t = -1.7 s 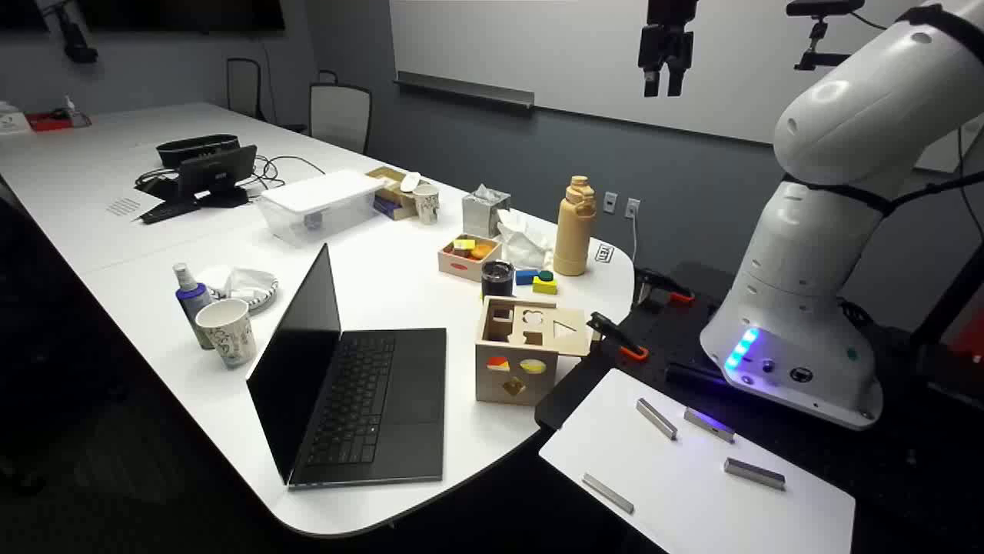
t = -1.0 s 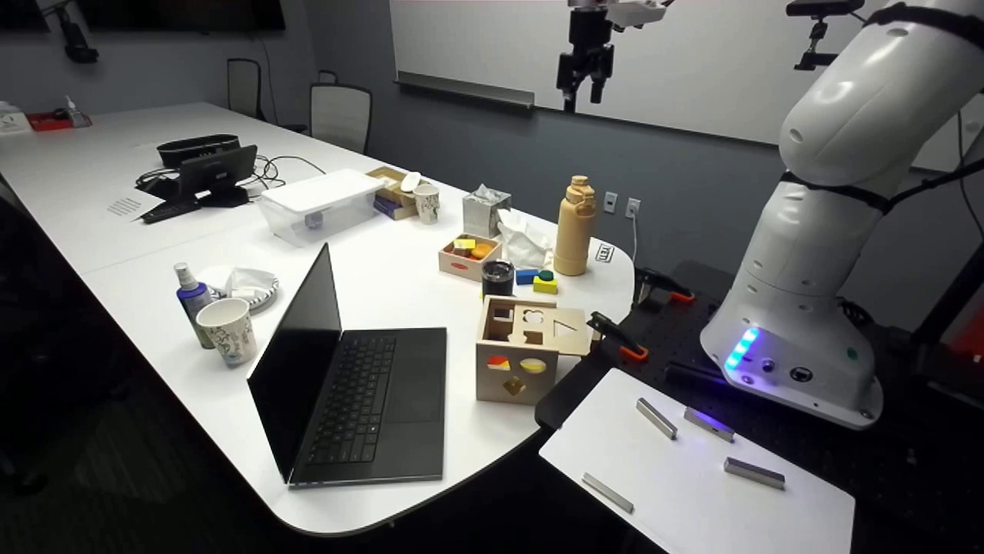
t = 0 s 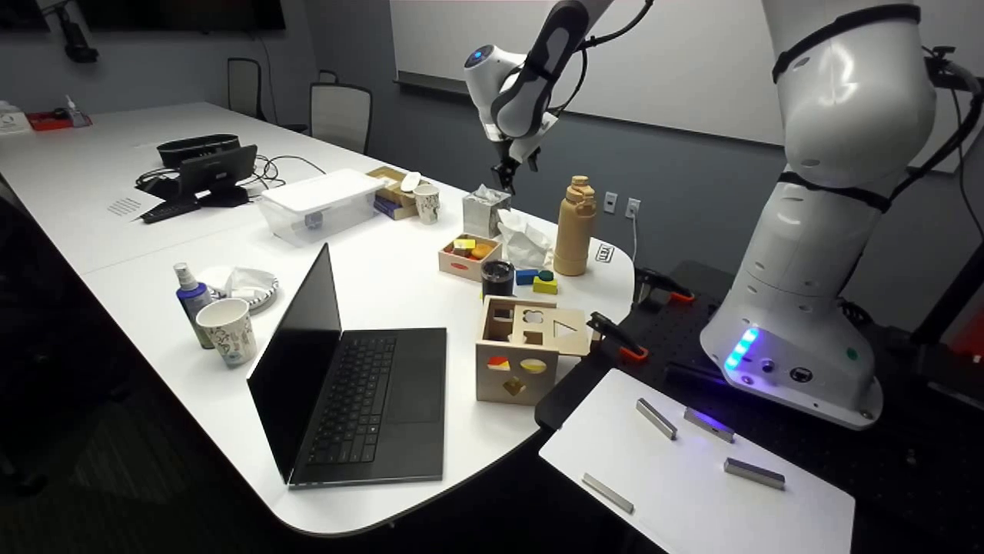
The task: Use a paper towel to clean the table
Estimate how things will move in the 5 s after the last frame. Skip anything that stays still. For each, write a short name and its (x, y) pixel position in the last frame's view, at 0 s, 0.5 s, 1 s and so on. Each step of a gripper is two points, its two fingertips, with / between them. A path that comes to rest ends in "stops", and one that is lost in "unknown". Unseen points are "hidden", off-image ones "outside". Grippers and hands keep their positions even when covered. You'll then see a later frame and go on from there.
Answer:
white paper towel: (523, 239) (523, 239) (523, 240) (523, 242) (524, 244) (524, 247) (524, 248) (524, 249) (523, 250) (517, 234) (487, 234)
gripper: (533, 171)/(513, 193) (533, 196)/(513, 216) (538, 206)/(519, 227) (543, 207)/(525, 230) (541, 209)/(525, 233) (542, 216)/(526, 241) (542, 221)/(526, 245) (540, 232)/(531, 245) (537, 244)/(536, 244) (526, 230)/(526, 230) (486, 176)/(486, 176)

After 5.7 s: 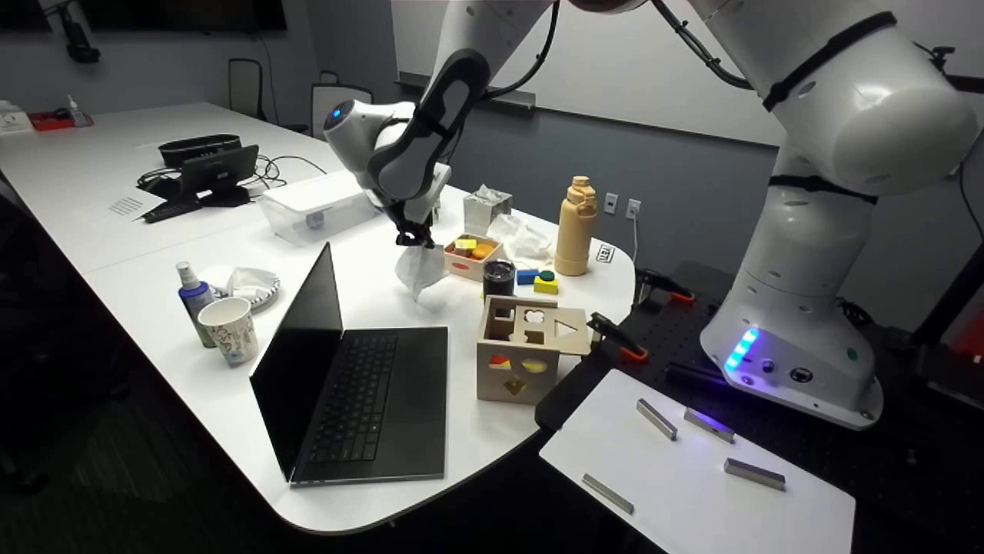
white paper towel: (420, 271) (420, 299) (408, 304) (394, 297) (401, 286) (412, 291) (395, 302) (389, 299) (395, 288) (400, 284) (388, 299)
gripper: (430, 246)/(430, 246) (435, 283)/(435, 284) (417, 291)/(417, 291) (399, 291)/(399, 291) (415, 272)/(415, 272) (434, 292)/(434, 292) (412, 313)/(412, 314) (392, 310)/(392, 310) (404, 284)/(403, 284) (429, 280)/(429, 280) (412, 298)/(412, 298)

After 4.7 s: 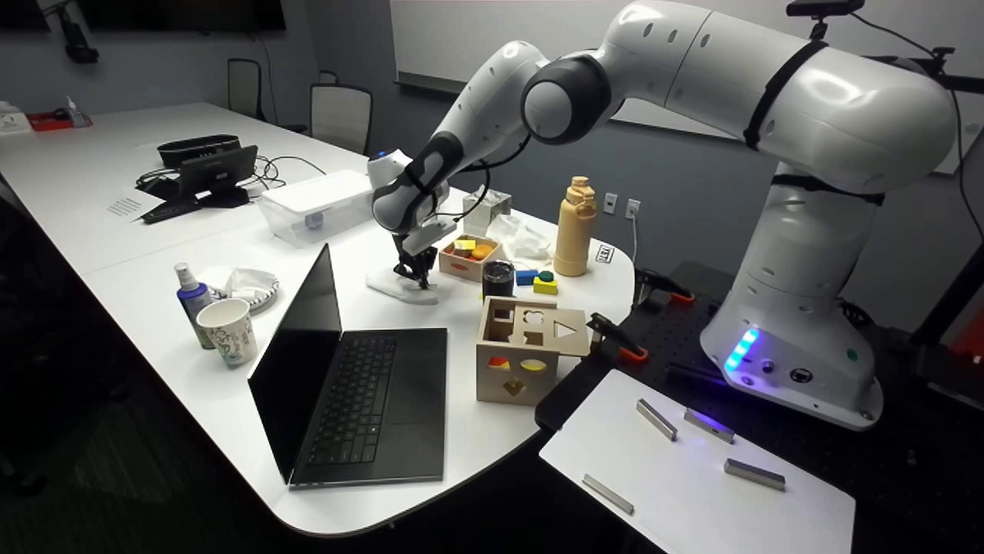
white paper towel: (401, 286) (377, 309) (366, 309) (381, 298) (395, 286) (385, 297) (375, 308) (384, 271) (430, 202) (500, 168) (523, 182)
gripper: (426, 285)/(425, 285) (400, 308)/(400, 308) (385, 308)/(384, 308) (395, 285)/(395, 285) (422, 280)/(421, 280) (410, 295)/(410, 295) (388, 307)/(388, 307) (397, 257)/(397, 257) (441, 171)/(441, 171) (519, 138)/(519, 138) (535, 161)/(535, 161)

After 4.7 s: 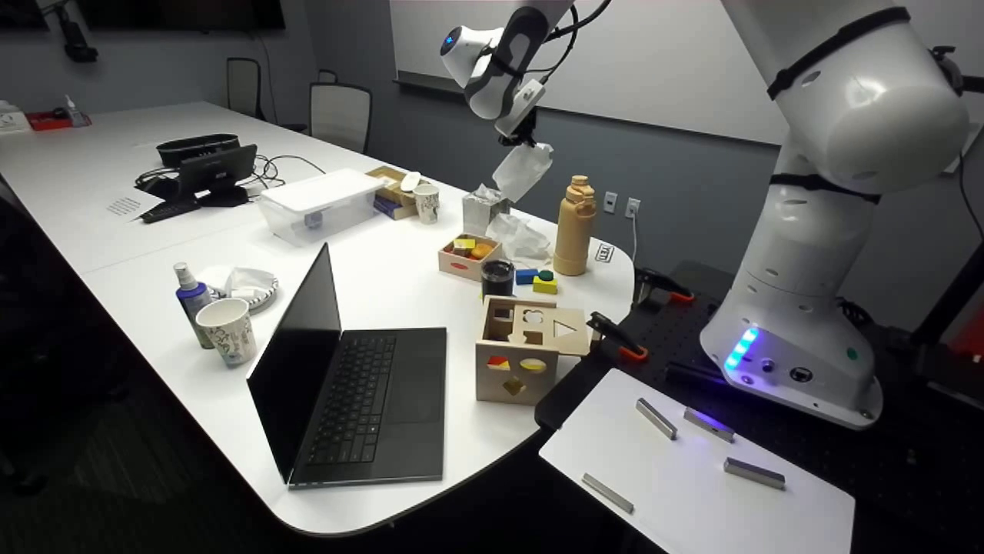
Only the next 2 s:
white paper towel: (523, 171) (523, 188) (522, 205) (521, 222) (520, 237)
gripper: (532, 144)/(532, 144) (536, 165)/(536, 165) (547, 169)/(546, 171) (532, 170)/(520, 187) (501, 153)/(480, 178)

